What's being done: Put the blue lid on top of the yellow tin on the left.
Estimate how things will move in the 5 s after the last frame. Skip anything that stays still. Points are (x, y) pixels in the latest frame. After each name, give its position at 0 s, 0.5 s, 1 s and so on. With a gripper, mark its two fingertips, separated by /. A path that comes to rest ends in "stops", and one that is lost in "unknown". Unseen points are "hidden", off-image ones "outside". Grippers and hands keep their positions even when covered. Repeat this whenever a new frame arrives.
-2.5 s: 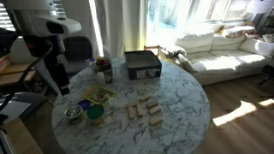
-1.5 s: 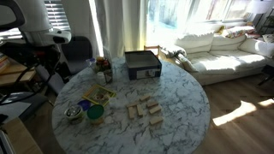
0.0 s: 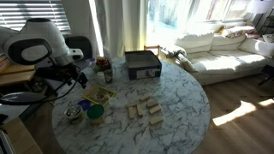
gripper: (84, 87)/(71, 85) (84, 88)/(70, 86) (82, 95)/(69, 93) (84, 96)/(71, 94) (86, 98)/(72, 97) (90, 102)/(77, 101) (93, 106)/(79, 104) (92, 107)/(81, 105) (93, 106)/(80, 104) (92, 104)/(79, 103) (90, 104)/(76, 103)

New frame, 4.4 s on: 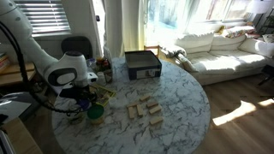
blue round lid: (83, 104) (83, 104) (82, 105) (80, 105) (79, 106) (79, 105) (79, 103) (79, 100) (80, 97) (77, 93) (72, 94)
gripper: (92, 104)/(79, 103) (91, 103)/(77, 102) (88, 105)/(74, 104) (87, 106)/(73, 105) (87, 106)/(73, 105) (86, 106)/(72, 106) (85, 106)/(72, 106) (83, 105)/(77, 105) (81, 97)/(80, 97) (77, 92)/(76, 92) (75, 93)/(74, 92)

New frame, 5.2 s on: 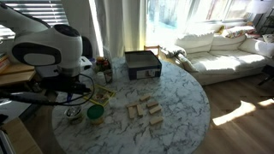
blue round lid: (70, 96) (65, 100) (66, 105) (71, 109) stops
gripper: (70, 96)/(70, 96) (64, 102)/(64, 101) (64, 106)/(63, 106) (71, 106)/(71, 106) (73, 108)/(72, 108) (73, 109)/(72, 108) (73, 110)/(72, 110) (78, 111)/(68, 108) (82, 111)/(64, 106) stops

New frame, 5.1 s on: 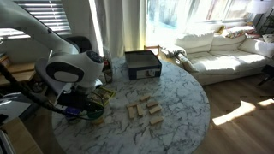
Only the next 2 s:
gripper: (81, 111)/(63, 107) (81, 112)/(63, 108) (86, 105)/(68, 102) (91, 85)/(71, 83) (87, 74)/(65, 74)

